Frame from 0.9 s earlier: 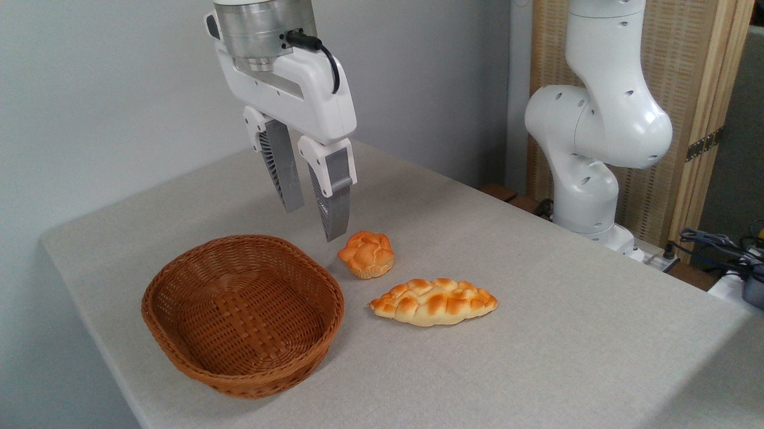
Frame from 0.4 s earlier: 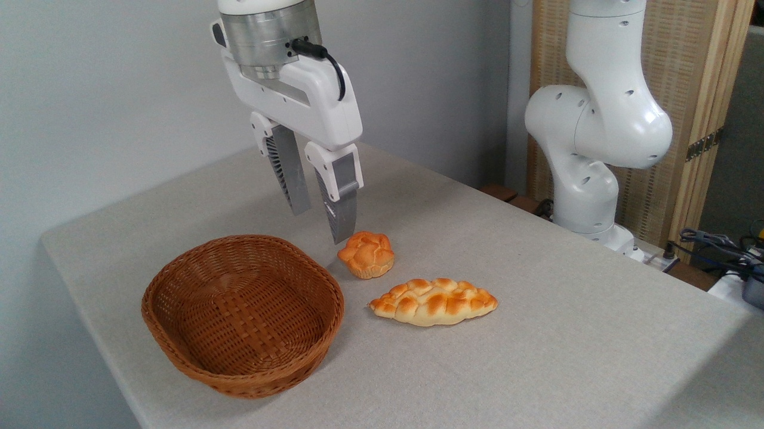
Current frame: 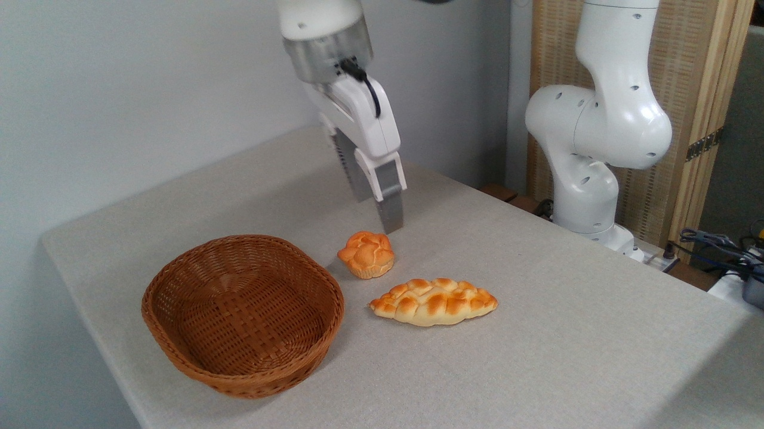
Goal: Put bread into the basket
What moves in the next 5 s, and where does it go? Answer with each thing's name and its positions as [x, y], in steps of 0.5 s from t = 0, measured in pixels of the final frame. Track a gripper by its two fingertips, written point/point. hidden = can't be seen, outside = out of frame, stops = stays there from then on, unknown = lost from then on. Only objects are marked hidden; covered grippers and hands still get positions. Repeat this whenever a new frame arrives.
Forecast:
round bread roll: [368, 255] [368, 255] [368, 256] [335, 244] [302, 232] [269, 231] [236, 271] [229, 280] stops
robot gripper: [393, 230]/[364, 200] [378, 250]/[365, 224] [371, 267]/[362, 242] [337, 253]/[330, 232] [303, 239]/[299, 222] [269, 235]/[267, 222] [235, 274]/[234, 259] [238, 275]/[234, 245] [307, 230]/[279, 194] [332, 223]/[295, 191] [310, 229]/[273, 200]

